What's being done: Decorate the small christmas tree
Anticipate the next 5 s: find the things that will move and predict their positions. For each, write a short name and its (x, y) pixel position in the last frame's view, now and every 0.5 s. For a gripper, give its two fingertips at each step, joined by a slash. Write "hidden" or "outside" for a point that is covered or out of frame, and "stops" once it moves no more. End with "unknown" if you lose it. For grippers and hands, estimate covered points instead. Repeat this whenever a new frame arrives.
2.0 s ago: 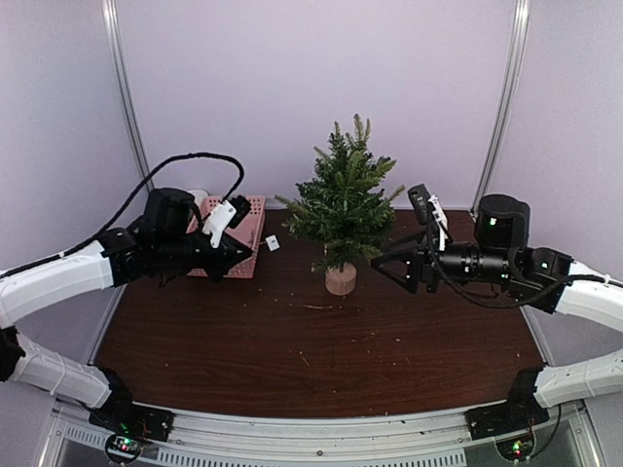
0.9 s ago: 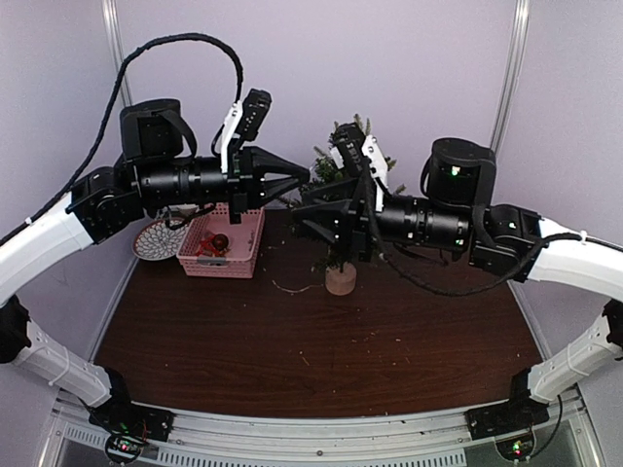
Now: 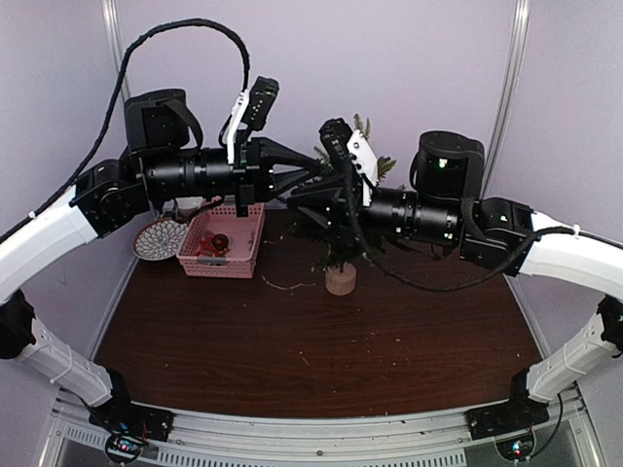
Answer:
wire fairy light string: (292, 233) (291, 227) (306, 190) (346, 147) (386, 128) (403, 122) (401, 122) (403, 116) (405, 112) (401, 108) (382, 96)
robot's left gripper: (320, 169)/(320, 169) (314, 157)/(321, 176) (256, 130)/(269, 150) (284, 169)/(299, 189) (322, 181)/(331, 194) (304, 174)/(318, 191) (282, 176)/(296, 183) (304, 180)/(306, 180) (302, 174)/(302, 174) stops
robot's right gripper: (289, 202)/(294, 195) (300, 189)/(300, 188) (375, 109)/(375, 109) (445, 58)/(445, 58) (485, 45)/(485, 45) (494, 33)/(494, 33) (503, 15)/(504, 15) (502, 8)/(503, 8) outside outside outside

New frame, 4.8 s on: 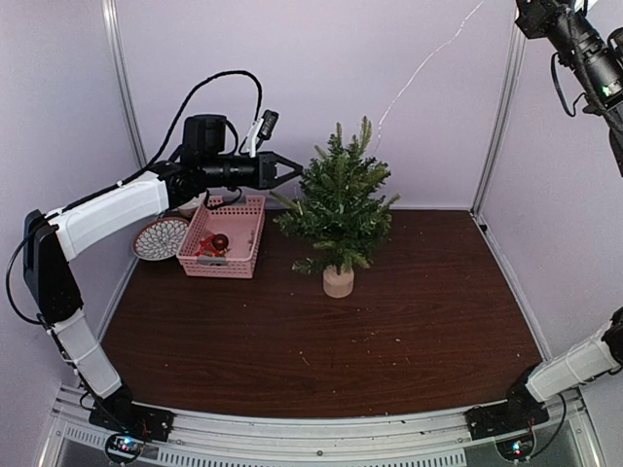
wire fairy light string: (394, 101) (359, 85) (324, 99) (356, 100) (360, 106) (363, 113) (366, 115) (368, 101) (383, 107) (390, 121) (402, 136)
robot's left gripper: (301, 171)/(301, 171) (302, 172)/(302, 172) (298, 174)/(304, 174) (261, 177)/(272, 180) (291, 213)/(301, 218) (304, 206)/(309, 208) (302, 217)/(302, 217) (301, 199)/(301, 199) (314, 193)/(314, 193) (313, 191)/(313, 191) (316, 183)/(316, 183)
robot's right gripper: outside outside (418, 2)/(418, 2) (459, 2)/(459, 2) (454, 14)/(454, 14) (460, 14)/(460, 14) (466, 14)/(467, 14) (478, 5)/(478, 5) (505, 4)/(505, 4) (494, 23)/(494, 23) (510, 14)/(511, 14)

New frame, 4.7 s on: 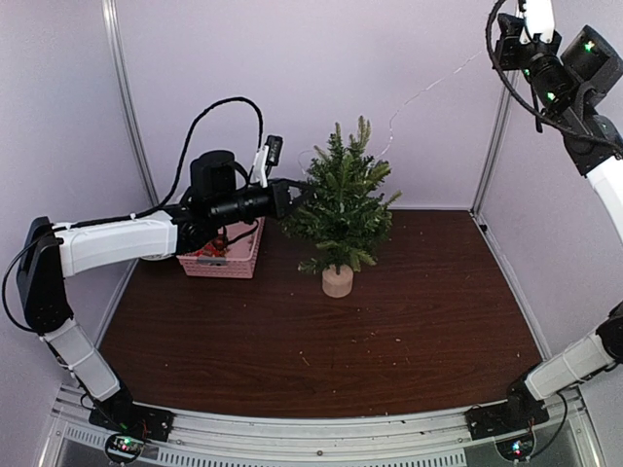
wire fairy light string: (391, 126) (411, 144) (396, 135) (393, 140) (401, 144) (405, 148) (394, 150) (386, 150) (402, 147) (415, 144) (418, 137)
robot's left gripper: (314, 190)/(314, 190) (316, 176)/(316, 176) (315, 188)/(315, 188) (313, 196)/(313, 196) (311, 192)/(311, 192) (312, 182)/(312, 182) (317, 195)/(317, 195) (316, 201)/(316, 201) stops
robot's right gripper: (500, 18)/(501, 18) (526, 6)/(526, 6) (510, 31)/(510, 31) (513, 38)/(514, 38) (513, 31)/(513, 31) (532, 21)/(532, 21) (510, 45)/(510, 45) (484, 67)/(484, 67) (525, 41)/(526, 41) (539, 47)/(540, 47) (571, 33)/(572, 34)

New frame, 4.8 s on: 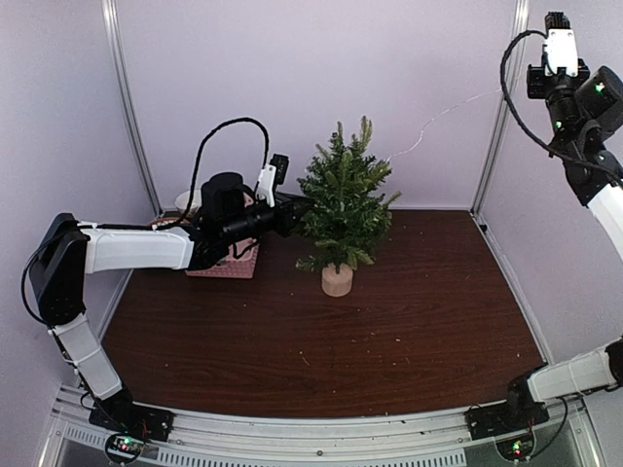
wire fairy light string: (417, 144) (419, 129) (422, 114) (417, 102) (407, 97) (400, 97) (397, 100) (396, 111) (409, 130) (412, 130) (417, 146)
robot's left gripper: (313, 202)/(313, 202) (312, 203)/(312, 203) (312, 203)/(312, 203) (310, 203)/(310, 203) (310, 204)/(310, 204) (279, 190)/(297, 202) (295, 157)/(306, 176) (323, 140)/(335, 161) (363, 127)/(373, 144) (393, 151)/(398, 161) (401, 174)/(401, 174)
robot's right gripper: (544, 48)/(545, 48) (581, 35)/(581, 35) (558, 27)/(558, 27) outside outside (510, 12)/(511, 12) (516, 15)/(516, 15) (522, 42)/(522, 42) (528, 58)/(529, 58) (528, 58)/(528, 58) (516, 72)/(516, 72)

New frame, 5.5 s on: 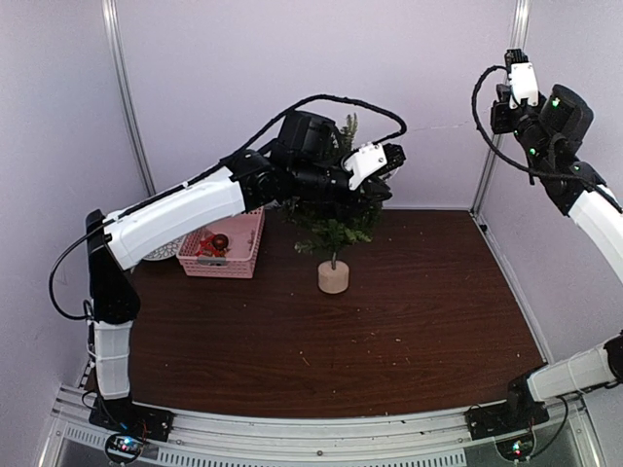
wire fairy light string: (403, 146) (386, 148) (385, 160) (391, 158) (400, 157) (403, 161) (404, 161) (407, 161) stops
small christmas tree: (332, 200) (328, 207) (326, 211) (336, 216) (338, 214) (339, 215) (338, 215) (344, 214) stops
robot's left gripper: (387, 192)/(389, 197) (367, 175)/(373, 193) (312, 201)/(326, 227) (292, 191)/(310, 208) (297, 176)/(312, 191) (303, 173)/(319, 192) (297, 162)/(316, 185) (301, 154)/(319, 173) (303, 155)/(314, 169) (327, 134)/(333, 149) (347, 154)/(355, 171)
robot's right gripper: (498, 88)/(499, 88) (496, 92)/(497, 92) (493, 100)/(494, 100) (493, 105)/(493, 105) (502, 118)/(502, 118) (496, 133)/(496, 133) (496, 134)/(496, 134) (493, 136)/(493, 136) stops

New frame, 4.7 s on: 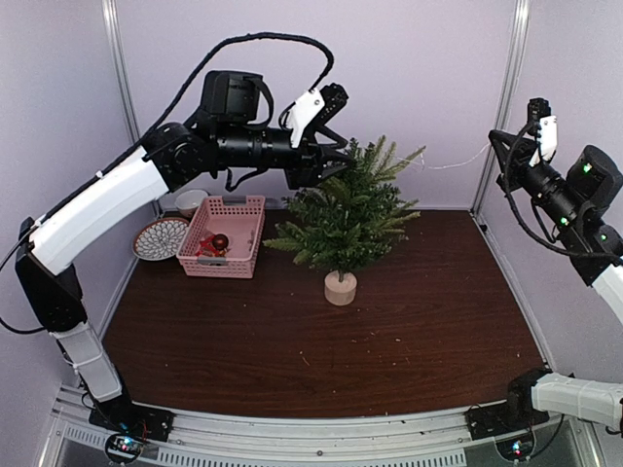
wire fairy light string: (411, 161) (411, 161) (411, 161) (411, 161) (410, 163) (408, 175) (406, 186) (400, 190) (392, 190) (384, 189) (375, 190)
robot's left gripper: (346, 146)/(354, 165) (347, 153)/(356, 171) (333, 126)/(343, 141) (340, 154)/(347, 166) (344, 167)/(344, 167) (330, 199)/(330, 199) (347, 229)/(347, 229) (347, 227)/(347, 227) (344, 219)/(344, 220) (337, 217)/(337, 217) (335, 228)/(335, 228)
robot's right gripper: (490, 134)/(490, 134) (490, 134)/(490, 134) (488, 135)/(488, 134) (487, 135)/(487, 135) (488, 134)/(488, 134) (485, 149)/(485, 149) (476, 169)/(476, 169) (456, 159)/(457, 159) (433, 160)/(434, 160) (417, 163)/(417, 163) (403, 178)/(403, 178)

